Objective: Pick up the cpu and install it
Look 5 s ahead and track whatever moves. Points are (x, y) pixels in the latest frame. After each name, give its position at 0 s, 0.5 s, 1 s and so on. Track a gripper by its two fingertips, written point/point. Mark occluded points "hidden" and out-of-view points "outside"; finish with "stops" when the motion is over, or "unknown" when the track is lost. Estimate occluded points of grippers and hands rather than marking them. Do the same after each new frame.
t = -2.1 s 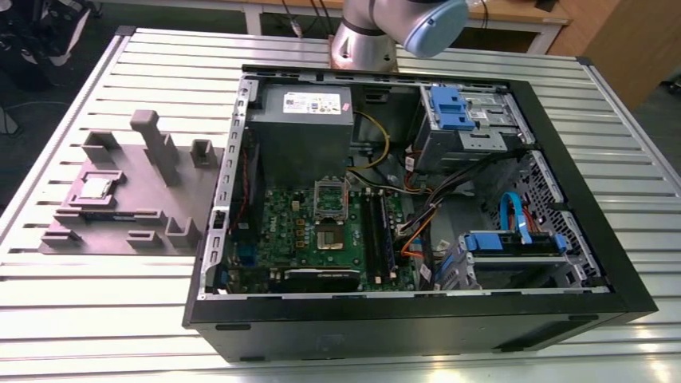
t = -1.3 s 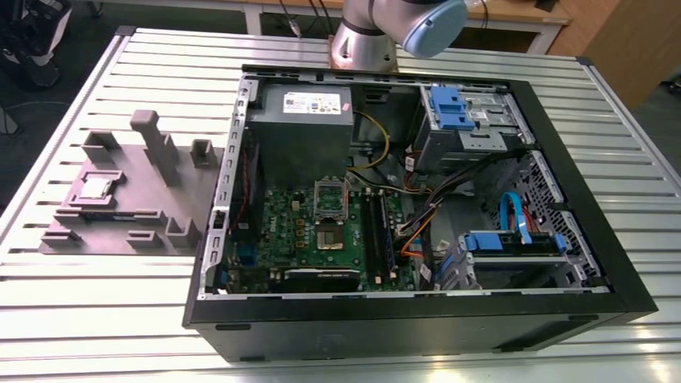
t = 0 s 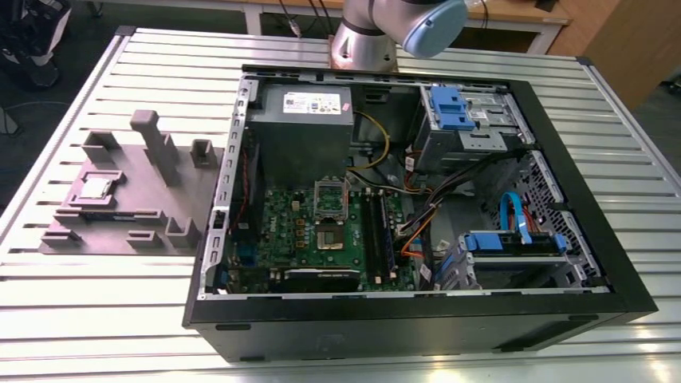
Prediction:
gripper: (48, 86)/(48, 86) (44, 85)/(44, 85) (37, 85)/(37, 85) (31, 85)/(31, 85) (31, 86)/(30, 86) (30, 86)/(30, 86) (30, 86)/(30, 86) (36, 87)/(24, 86) (45, 87)/(14, 84) (52, 86)/(4, 82) (53, 85)/(2, 81)

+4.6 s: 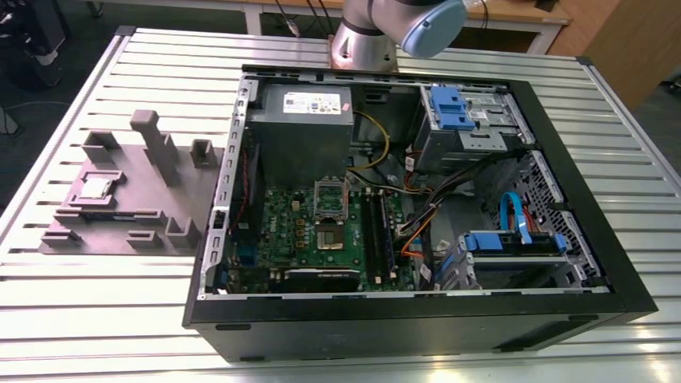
gripper: (53, 85)/(2, 81) (53, 85)/(2, 81) (53, 85)/(2, 81) (54, 86)/(1, 83) (54, 87)/(2, 84) (56, 88)/(3, 85) (56, 88)/(3, 85) (56, 90)/(4, 87) (60, 96)/(9, 93) stops

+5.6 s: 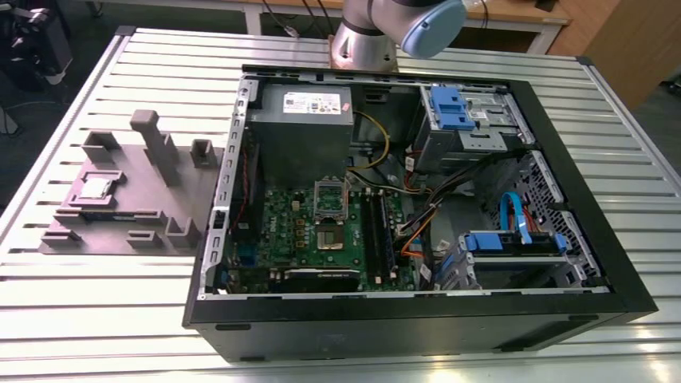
gripper: (61, 103)/(11, 100) (62, 105)/(13, 103) (63, 106)/(13, 103) (68, 113)/(20, 111) (69, 115)/(21, 113) (71, 119)/(23, 116) (74, 125)/(27, 122) (76, 131)/(30, 129) (79, 138)/(33, 137) (82, 144)/(37, 142) (85, 149)/(40, 147)

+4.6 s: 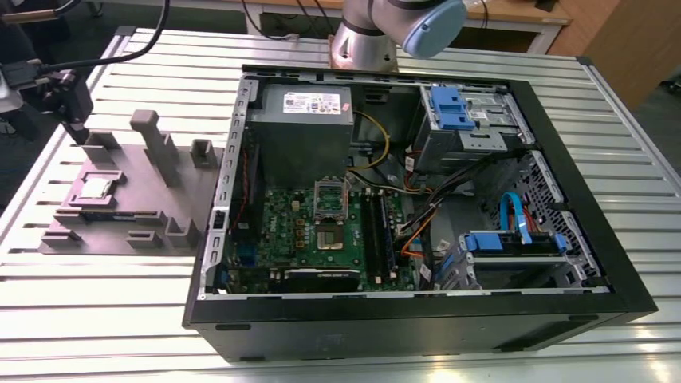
gripper: (83, 145)/(38, 143) (85, 150)/(40, 148) (86, 155)/(41, 153) (89, 158)/(46, 157) (93, 163)/(50, 161) (96, 166)/(54, 165) (99, 169)/(57, 168) (102, 173)/(61, 172) (105, 177)/(64, 176) (107, 180)/(67, 179) (110, 182)/(70, 181)

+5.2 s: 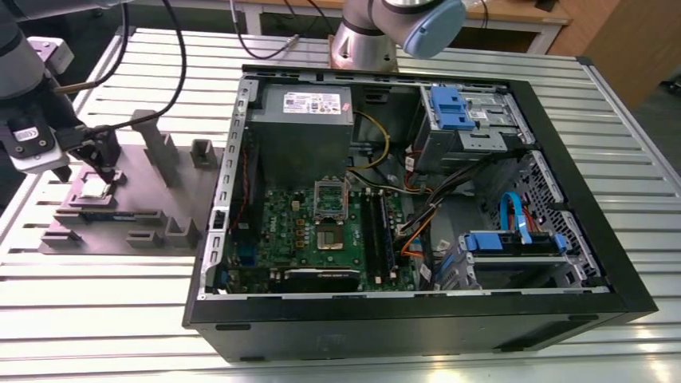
gripper: (111, 183)/(72, 182) (114, 187)/(75, 186) (115, 189)/(77, 188) (116, 190)/(78, 189) (116, 190)/(78, 189) (117, 191)/(79, 190) stops

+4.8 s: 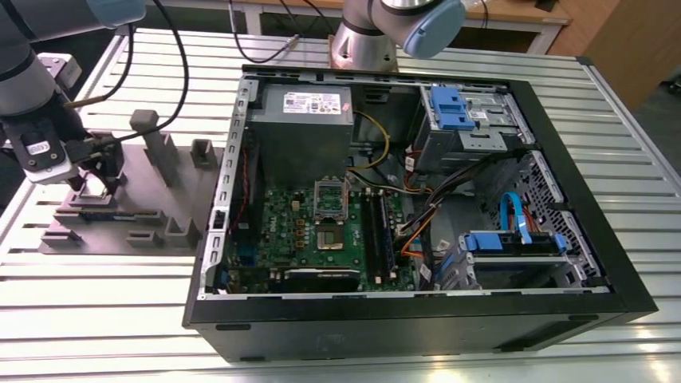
silver square CPU: (96, 187) (95, 187) (95, 187) (95, 187) (91, 183) (85, 176) (78, 167) (70, 157) (62, 147) (49, 135) (38, 123)
gripper: (115, 192)/(83, 191) (114, 192)/(85, 192) (113, 193)/(87, 192) (113, 193)/(87, 192) (111, 190)/(85, 190) (106, 184)/(79, 183) (98, 174)/(71, 174) (91, 164)/(62, 164) (82, 153)/(52, 153) (73, 141)/(42, 141) (63, 129)/(30, 128)

